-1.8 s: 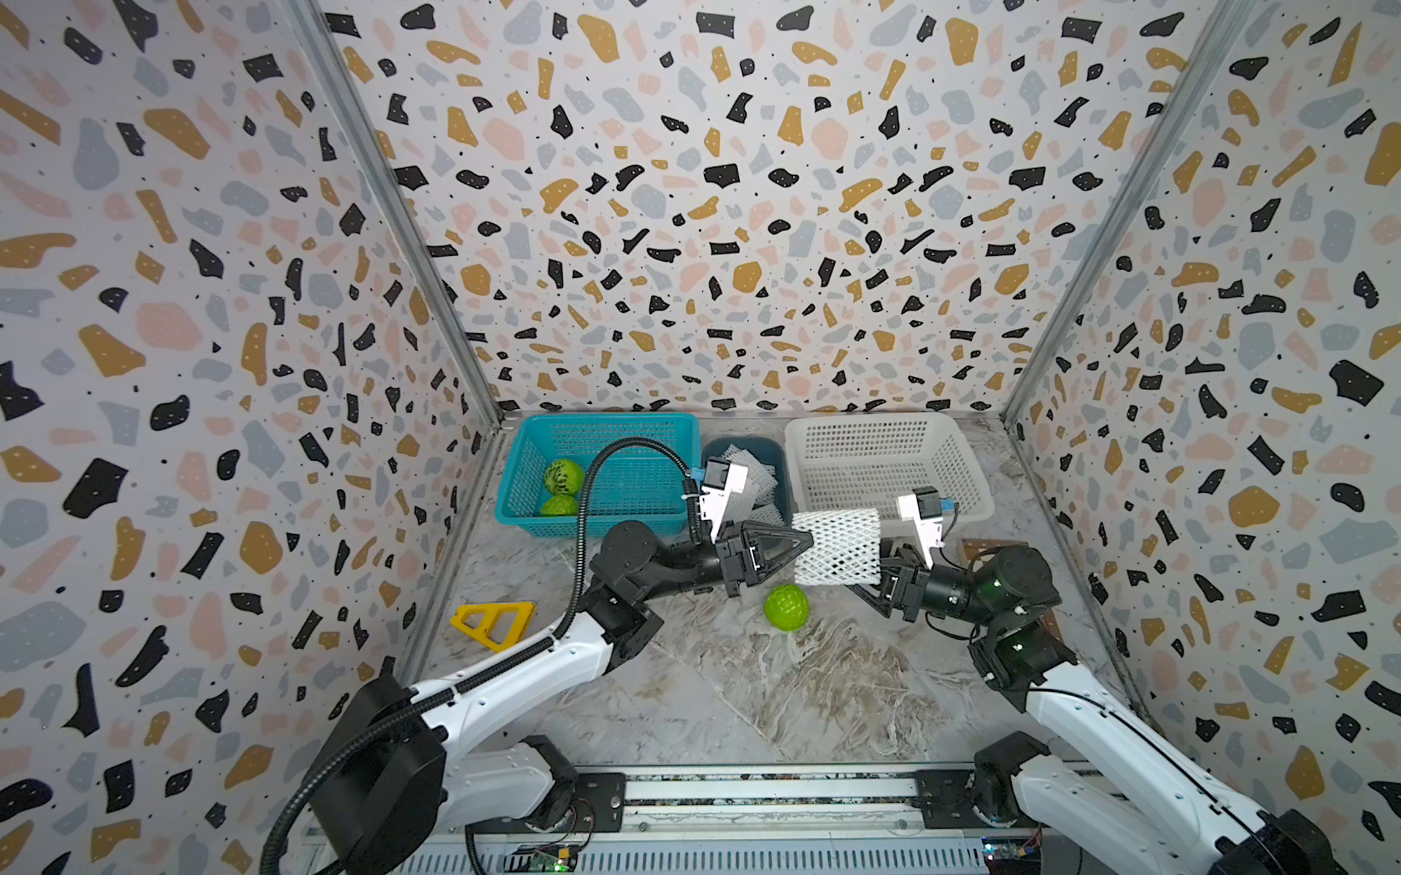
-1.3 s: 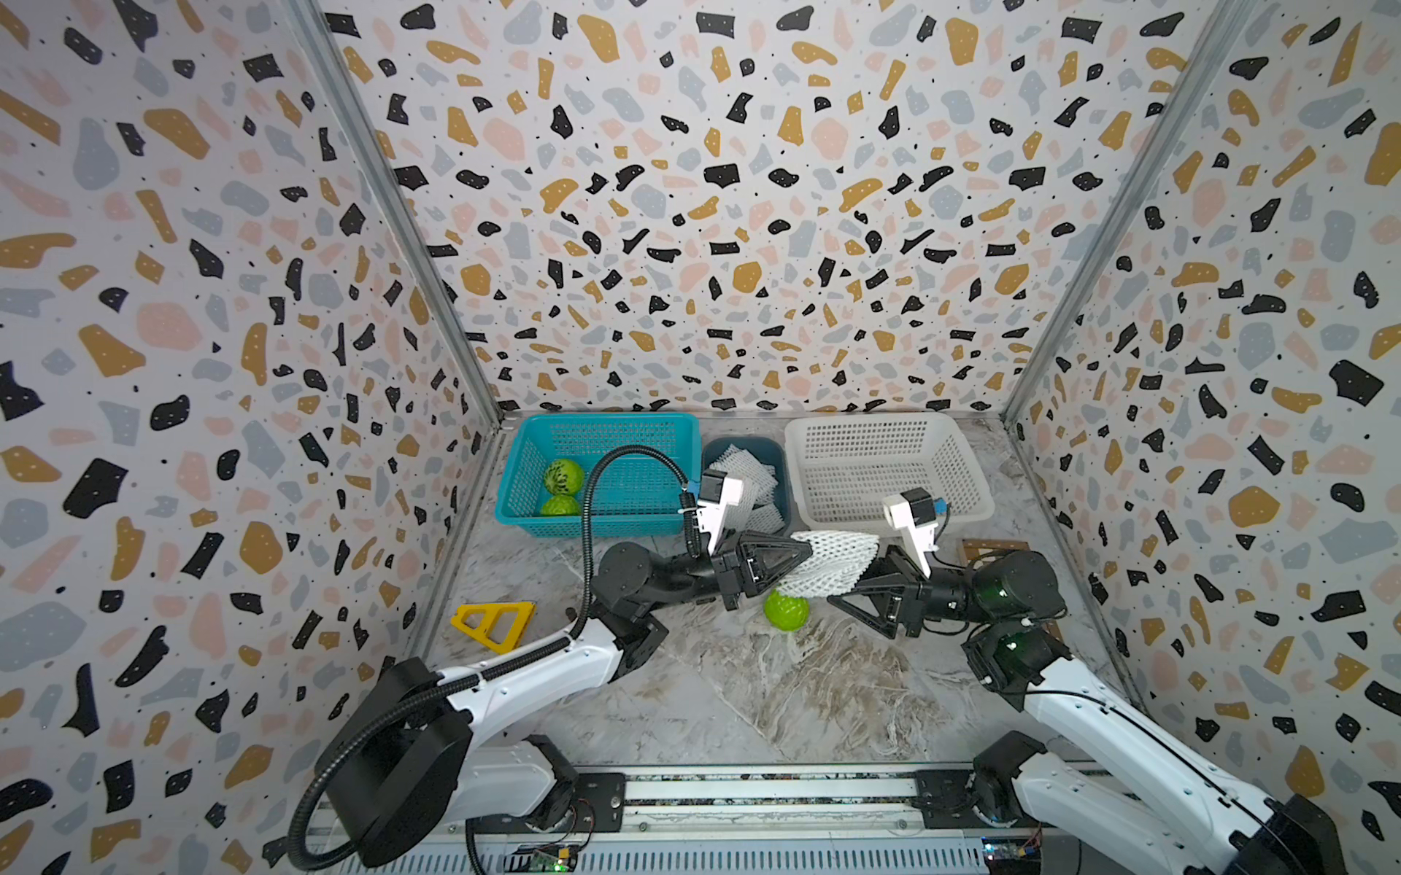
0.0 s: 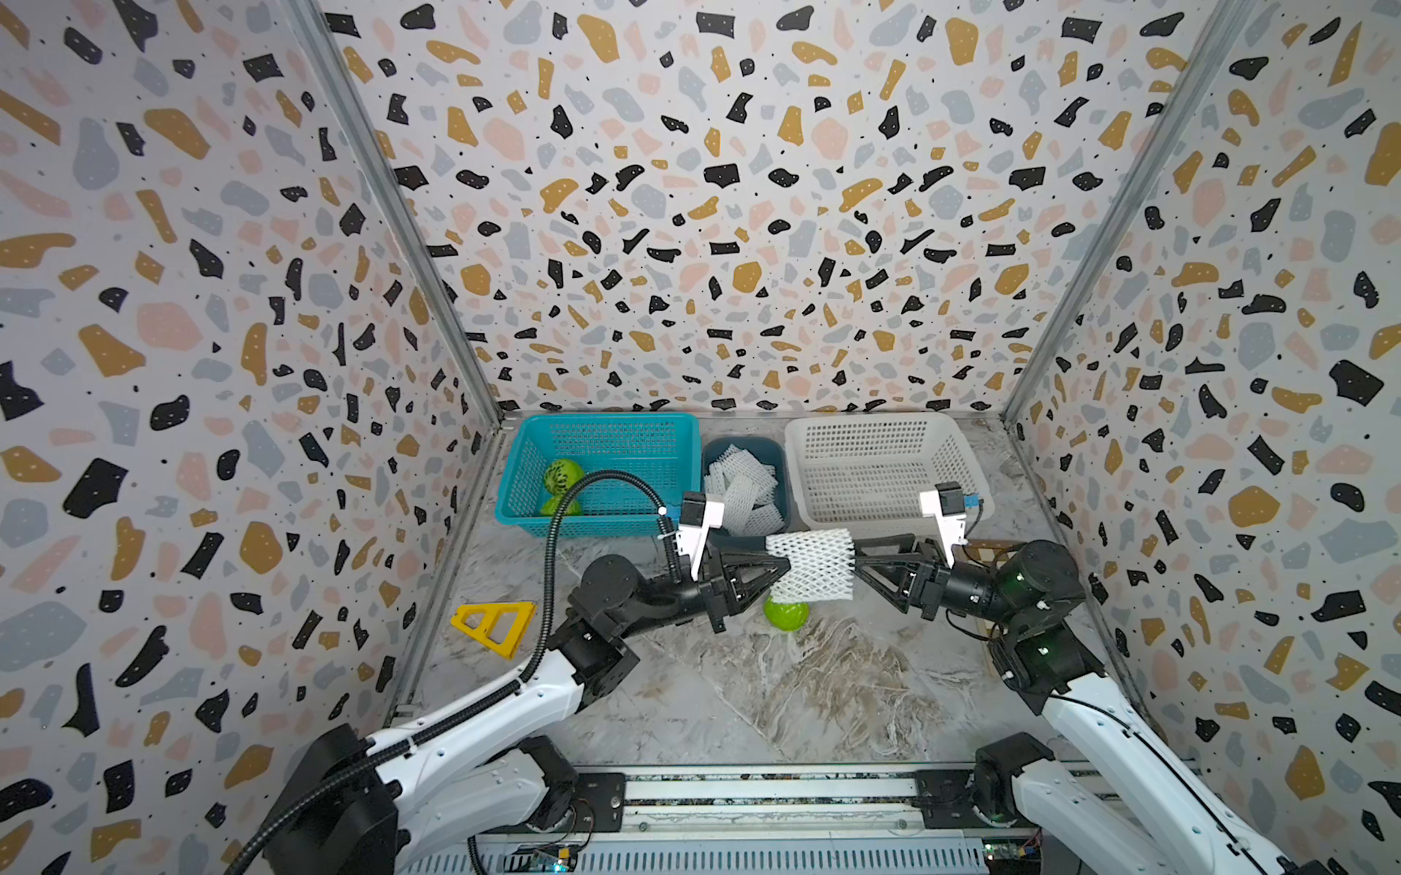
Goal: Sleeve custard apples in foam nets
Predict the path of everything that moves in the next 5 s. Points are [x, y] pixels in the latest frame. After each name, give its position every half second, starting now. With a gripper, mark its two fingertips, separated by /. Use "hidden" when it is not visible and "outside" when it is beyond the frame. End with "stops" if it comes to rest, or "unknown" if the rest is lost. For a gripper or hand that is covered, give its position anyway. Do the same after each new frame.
left gripper: [790, 562]/[790, 567] [803, 569]/[803, 573] [817, 575]/[817, 582] [811, 582]/[811, 587] [806, 586]/[806, 591] [801, 583]/[801, 590] [796, 575]/[796, 581] [790, 567]/[790, 573] [807, 544]/[807, 551] stops

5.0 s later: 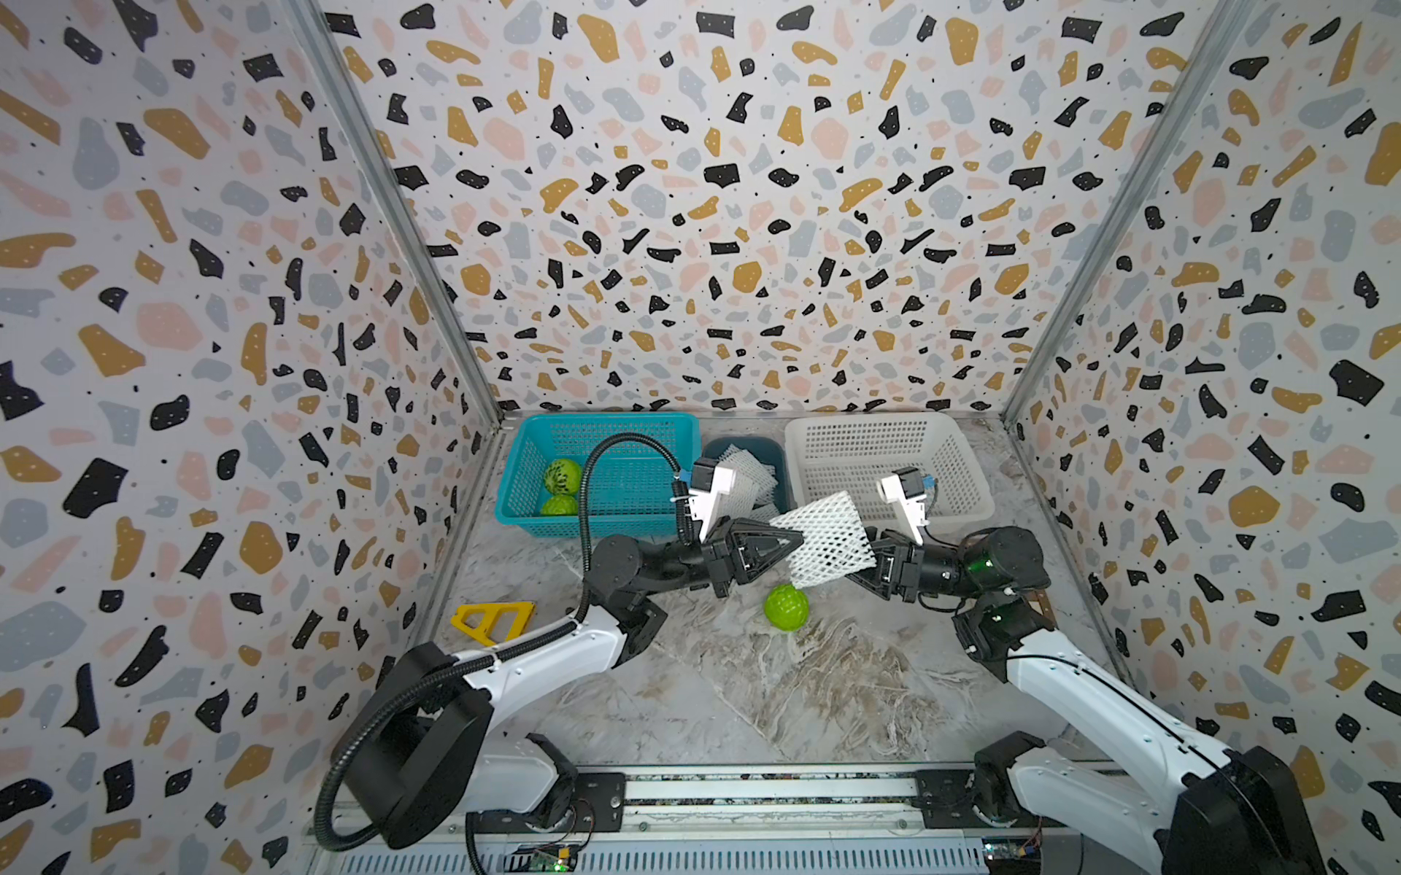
white foam net: [823, 540] [808, 556] [808, 556] [810, 560] [808, 569] [812, 575] [817, 573] [819, 570] [817, 573] [811, 582] [813, 585]
left gripper: [803, 534]/[803, 540] [801, 547]/[801, 553] [806, 556]/[806, 562] [803, 562]/[803, 569] [795, 569]/[795, 575] [797, 575]/[797, 582] [797, 577]/[797, 584] [800, 569]/[800, 576] [804, 568]/[804, 574] [810, 573]/[810, 580] [807, 579]/[807, 586]
right gripper: [856, 538]/[843, 573] [834, 540]/[832, 569] [836, 538]/[817, 577] [838, 542]/[814, 577] [836, 545]/[834, 573] [838, 547]/[843, 575] [845, 545]/[843, 573] [849, 545]/[850, 570] [846, 546]/[847, 576] [837, 553]/[825, 593] [839, 553]/[830, 589]

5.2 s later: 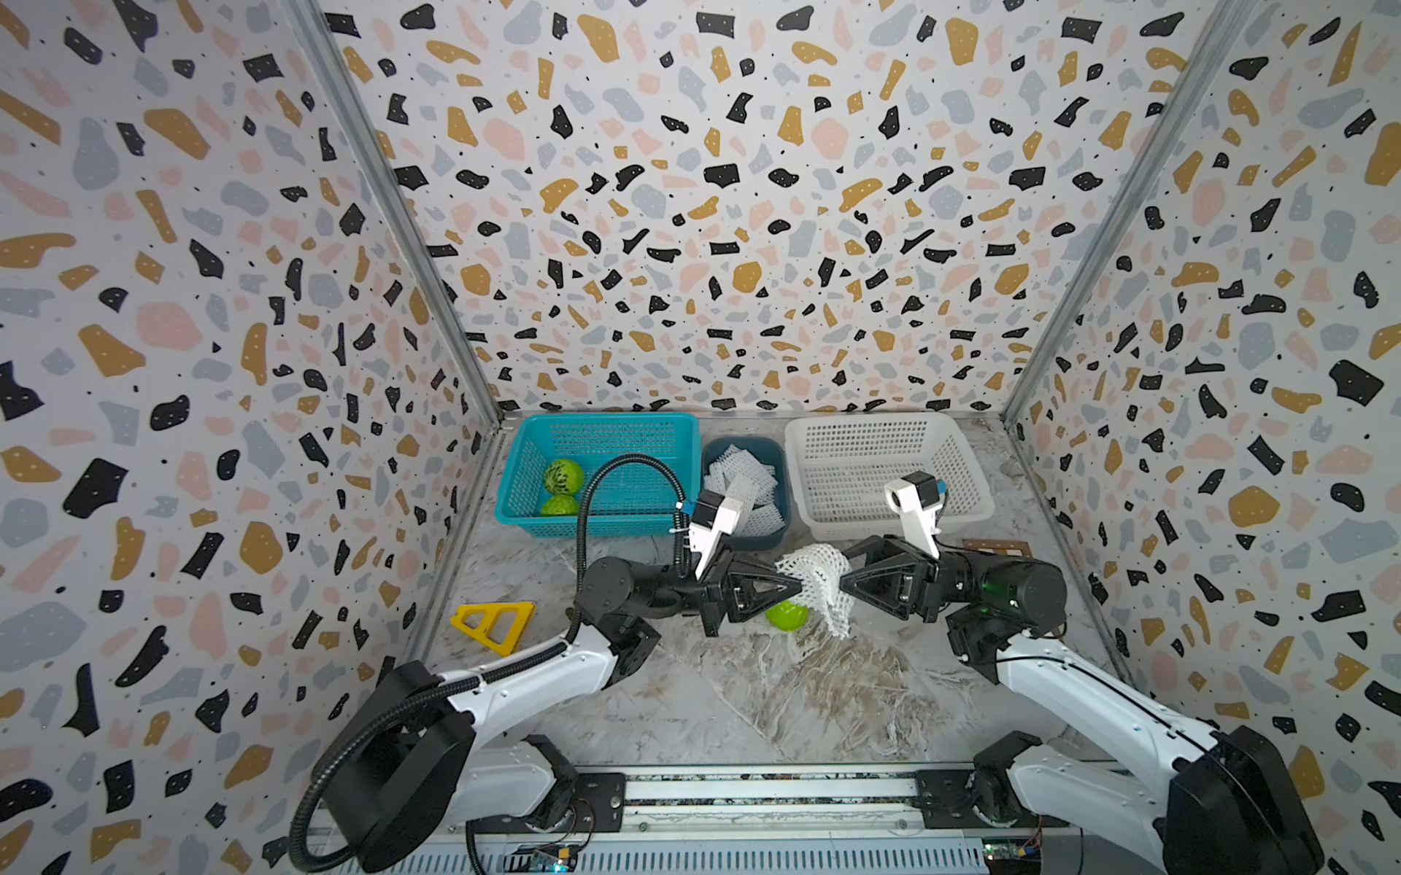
left gripper: [803, 582]/[803, 588] [795, 582]/[795, 588] [789, 580]/[789, 588] [790, 574]/[790, 582] [790, 569]/[790, 576] [782, 569]/[782, 577] [785, 573]/[785, 579] [779, 581]/[779, 588] stops
right gripper: [843, 551]/[838, 582] [845, 558]/[843, 584] [843, 571]/[839, 588] [841, 561]/[838, 573] [838, 550]/[838, 559] [837, 557]/[837, 564] [833, 566]/[833, 572] [827, 572]/[827, 579] stops

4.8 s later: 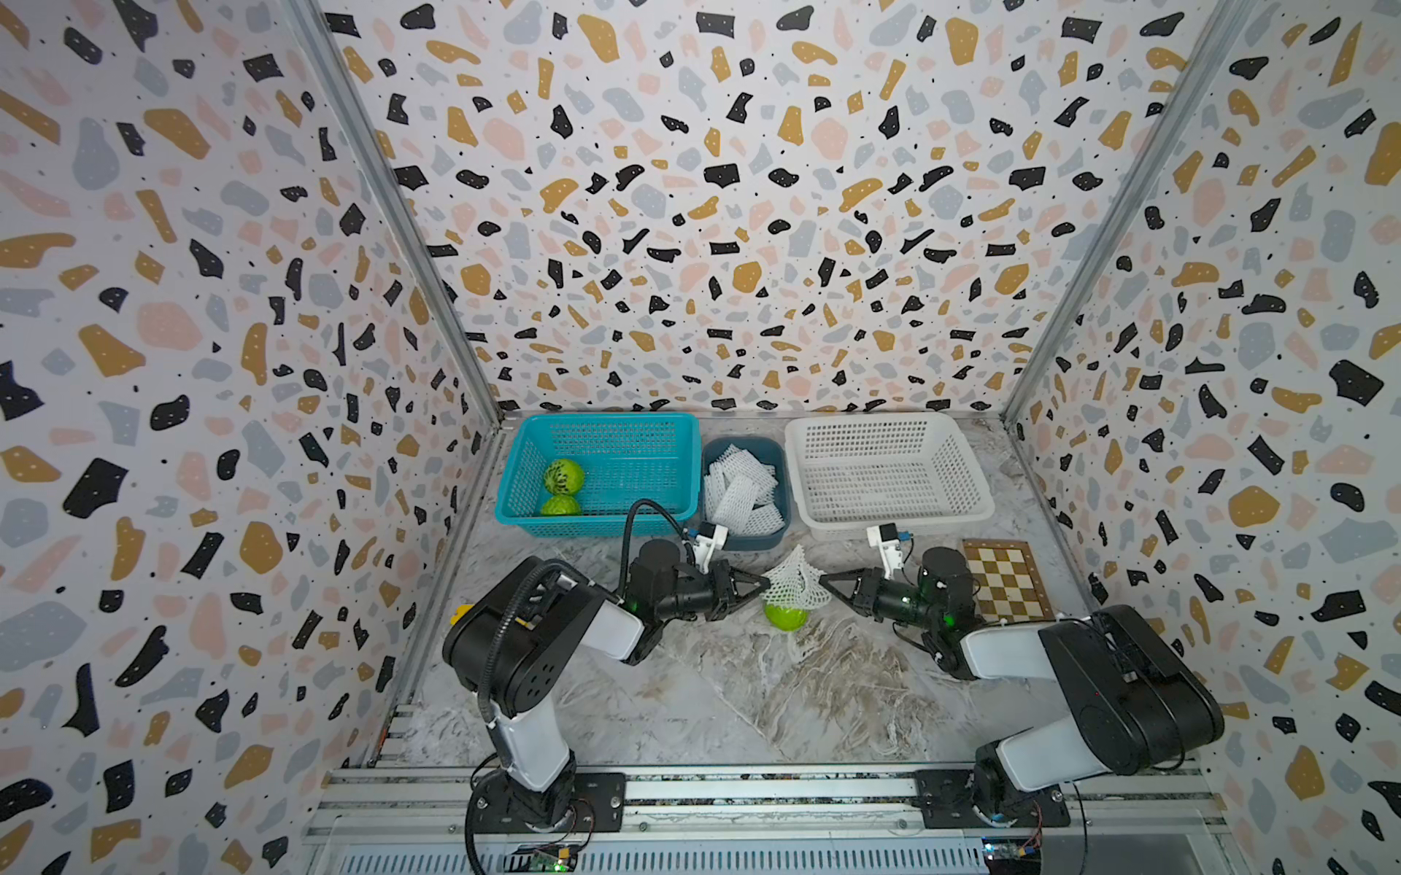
white foam net: [792, 582] [792, 588] [790, 593] [790, 583] [789, 592] [788, 604] [788, 610] [788, 615] [789, 621] stops
left gripper: [771, 582]/[771, 586] [771, 586]/[771, 593] [768, 591]/[768, 597] [768, 580]/[768, 587] [769, 587]/[769, 594] [770, 596]/[770, 602] [769, 601]/[769, 608] [766, 606]/[766, 612] [765, 617]/[765, 623] [764, 628]/[764, 634] [766, 630]/[766, 637]
right gripper: [821, 575]/[821, 582] [819, 582]/[819, 588] [817, 586]/[817, 593] [815, 576]/[815, 583] [814, 585]/[814, 591] [814, 595]/[814, 602] [813, 599]/[813, 606] [812, 602]/[812, 608] stops

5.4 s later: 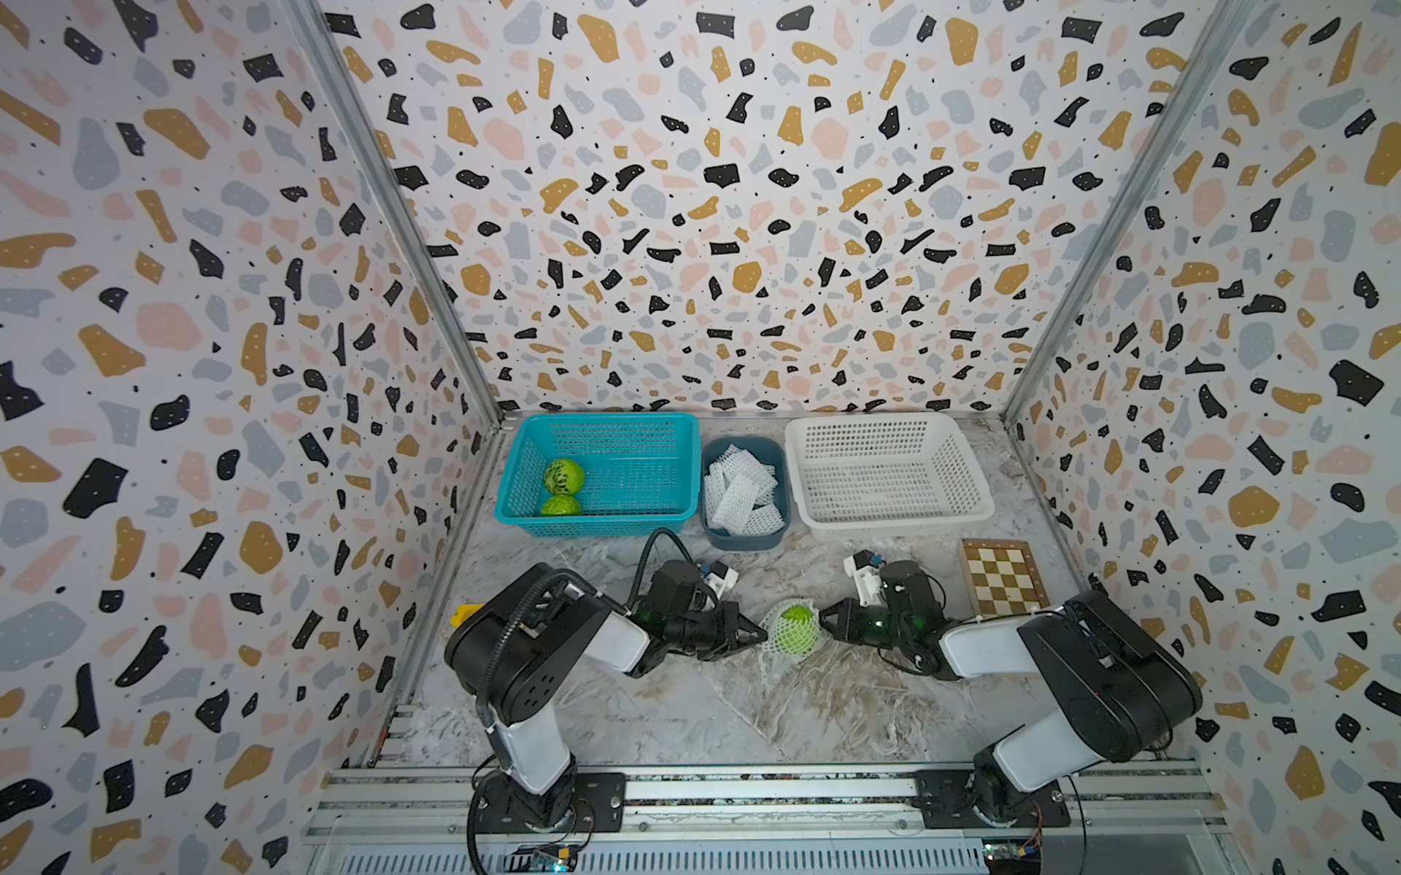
right gripper: [819, 610]/[819, 619] [817, 604]/[817, 611] [824, 615]/[824, 621] [825, 624]/[825, 633] [825, 633]/[825, 645] [824, 635]/[824, 650] [822, 632]/[822, 648] [822, 626]/[824, 642] [814, 623]/[821, 641] [800, 622]/[813, 644] [786, 621]/[806, 647]

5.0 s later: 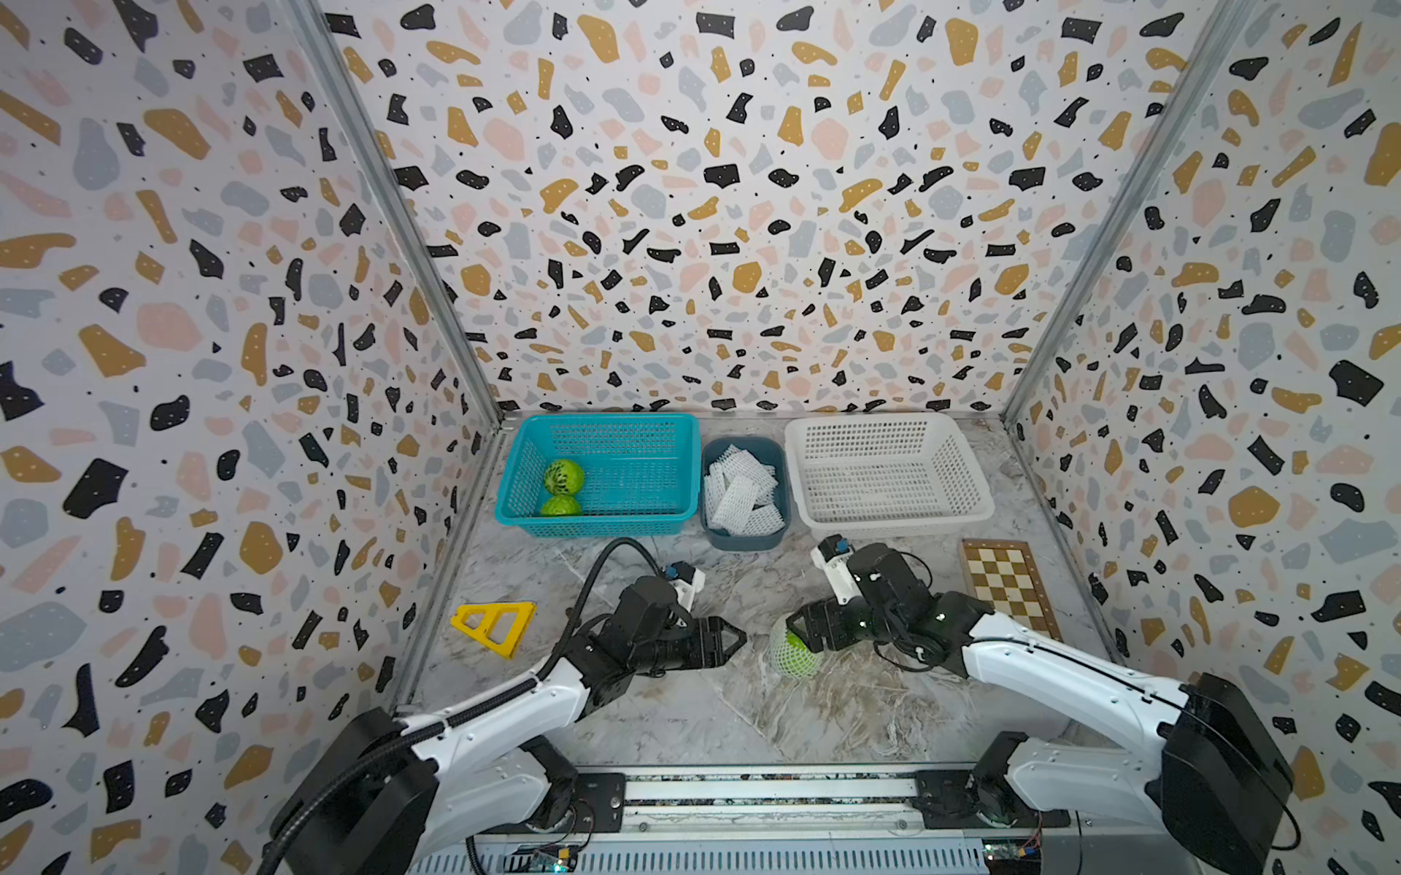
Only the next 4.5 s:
green custard apple: [799, 647] [801, 650] [801, 650] [801, 651] [801, 654] [801, 654] hidden hidden [792, 628] [799, 617]
white foam net: [797, 647] [799, 650] [799, 650] [799, 651] [799, 654] [799, 654] hidden hidden [790, 626] [797, 614]
right gripper: [786, 621]/[806, 647] [772, 636]/[787, 664] [768, 641]/[783, 670] [766, 644]/[781, 673] [765, 640]/[781, 671] [763, 646]/[783, 680] [765, 646]/[784, 681] [764, 647]/[782, 682] [767, 642]/[791, 672] [777, 635]/[815, 640]

